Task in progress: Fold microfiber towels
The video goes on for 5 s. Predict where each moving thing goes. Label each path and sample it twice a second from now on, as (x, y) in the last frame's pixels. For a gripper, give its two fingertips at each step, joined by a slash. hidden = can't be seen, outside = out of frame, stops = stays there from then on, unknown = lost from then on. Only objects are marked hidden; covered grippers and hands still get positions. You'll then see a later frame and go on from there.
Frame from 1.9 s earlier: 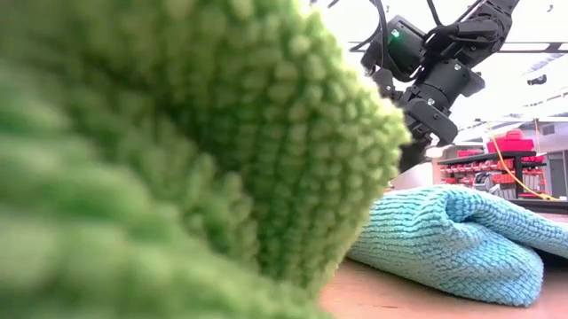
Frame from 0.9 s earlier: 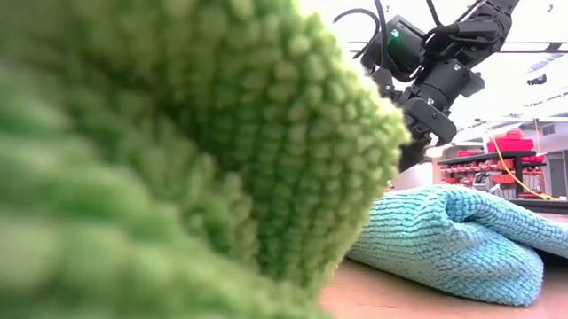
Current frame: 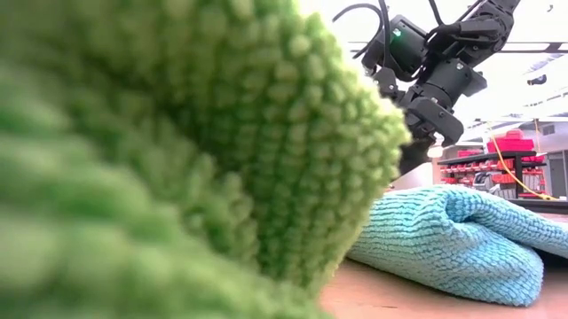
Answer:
robot's left gripper: (336, 176)/(335, 184) (339, 174)/(338, 183) (338, 175)/(338, 183) (338, 174)/(337, 184) (338, 175)/(337, 184) (336, 179)/(336, 181) (316, 182)/(315, 184) (297, 185)/(296, 186) (289, 179)/(288, 181) (286, 181)/(280, 187) (296, 177)/(289, 188)
robot's right gripper: (363, 192)/(357, 193) (365, 185)/(358, 186) (362, 177)/(361, 175) (348, 181)/(349, 180) (346, 179)/(347, 179) (347, 179)/(346, 179) (354, 175)/(351, 177) (356, 176)/(353, 178) (357, 177)/(353, 179) (360, 199)/(357, 199) (359, 194)/(356, 194)

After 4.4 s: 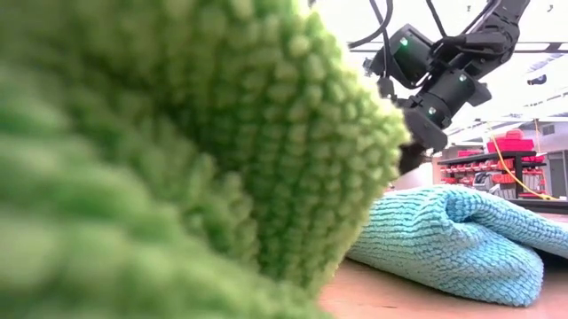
robot's left gripper: (287, 182)/(283, 186) (290, 179)/(284, 188) (299, 176)/(295, 188) (291, 186)/(288, 198) (287, 174)/(285, 186) (282, 188)/(282, 195) (276, 193)/(275, 199) (284, 194)/(285, 197) (291, 192)/(293, 194) (297, 189)/(300, 191) (300, 182)/(306, 189)
robot's right gripper: (358, 193)/(355, 194) (357, 196)/(354, 196) (369, 179)/(366, 181) stops

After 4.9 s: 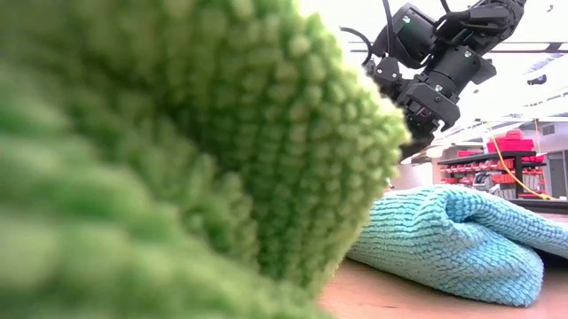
robot's left gripper: (300, 184)/(306, 190) (306, 177)/(311, 183) (308, 179)/(308, 179) (291, 181)/(291, 182) (279, 180)/(278, 180) (264, 189)/(263, 190) (257, 191)/(256, 191) (260, 190)/(259, 191) (241, 193)/(237, 195) (242, 182)/(237, 184) (251, 179)/(249, 180)
robot's right gripper: (369, 176)/(365, 179) (369, 176)/(365, 179) (369, 176)/(365, 179) (369, 176)/(365, 179) (367, 176)/(363, 178) (363, 179)/(359, 181) (343, 148)/(337, 152) (344, 196)/(338, 195) (349, 203)/(344, 202) (358, 210)/(352, 209) (352, 185)/(348, 186)

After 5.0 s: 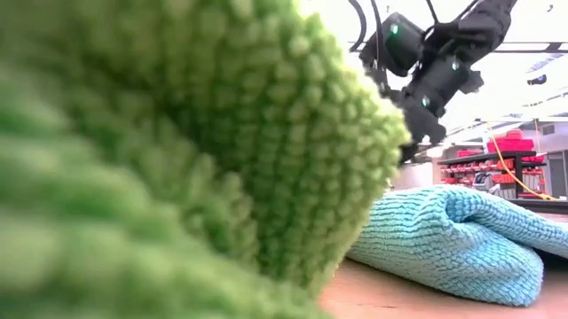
robot's left gripper: (251, 179)/(249, 180) (286, 176)/(285, 177) (289, 188)/(288, 188) (285, 189)/(284, 190) (282, 190)/(281, 191) (280, 188)/(278, 189) (279, 187)/(277, 188) (278, 184)/(277, 185) (275, 185)/(274, 186) (274, 185)/(273, 186) (270, 171)/(270, 172)
robot's right gripper: (352, 185)/(348, 186) (336, 180)/(332, 180) (327, 168)/(322, 167) (326, 202)/(322, 197) (327, 199)/(325, 197) (329, 184)/(327, 183) (335, 177)/(333, 176) (326, 188)/(321, 179) (335, 193)/(332, 185) (344, 198)/(341, 194) (346, 193)/(345, 193)

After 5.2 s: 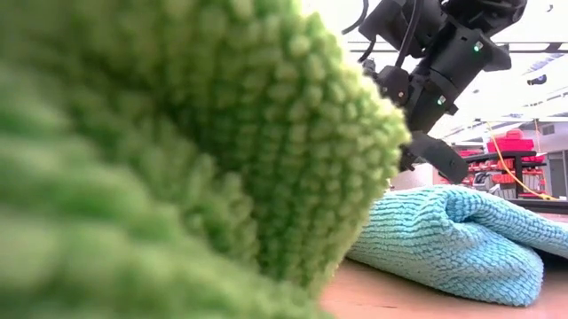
robot's left gripper: (271, 177)/(270, 179) (279, 180)/(278, 181) (282, 179)/(282, 180) (285, 166)/(284, 166) (298, 187)/(297, 188) (298, 144)/(297, 144) (291, 125)/(291, 125) (292, 129)/(292, 129) (291, 130)/(291, 130) (291, 131)/(291, 132) (288, 135)/(288, 136)
robot's right gripper: (348, 190)/(348, 190) (359, 194)/(358, 193) (369, 203)/(362, 197) (375, 166)/(366, 161) (387, 183)/(377, 180) (348, 161)/(343, 161) (320, 180)/(316, 179) (303, 213)/(301, 210) (328, 205)/(332, 202) (355, 175)/(350, 170) (391, 193)/(367, 174)

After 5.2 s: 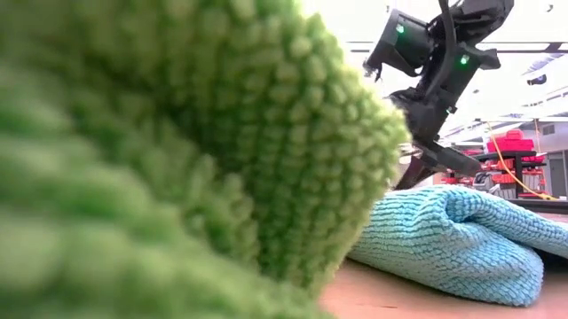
pink microfiber towel: hidden hidden hidden hidden (376, 186) (378, 186) (362, 184) (356, 184) hidden hidden hidden
robot's left gripper: (288, 136)/(288, 136) (288, 136)/(288, 136) (286, 138)/(286, 138) (292, 131)/(293, 131) (321, 145)/(321, 144) (337, 179)/(337, 179) (327, 206)/(327, 206) (323, 210)/(323, 211) (319, 215)/(319, 216) (302, 175)/(302, 176) (323, 182)/(323, 183)
robot's right gripper: (394, 196)/(369, 178) (396, 208)/(371, 188) (381, 216)/(359, 196) (374, 211)/(372, 209) (376, 178)/(375, 178) (368, 173)/(368, 173) (353, 174)/(353, 175) (329, 176)/(325, 177) (324, 197)/(315, 197) stops

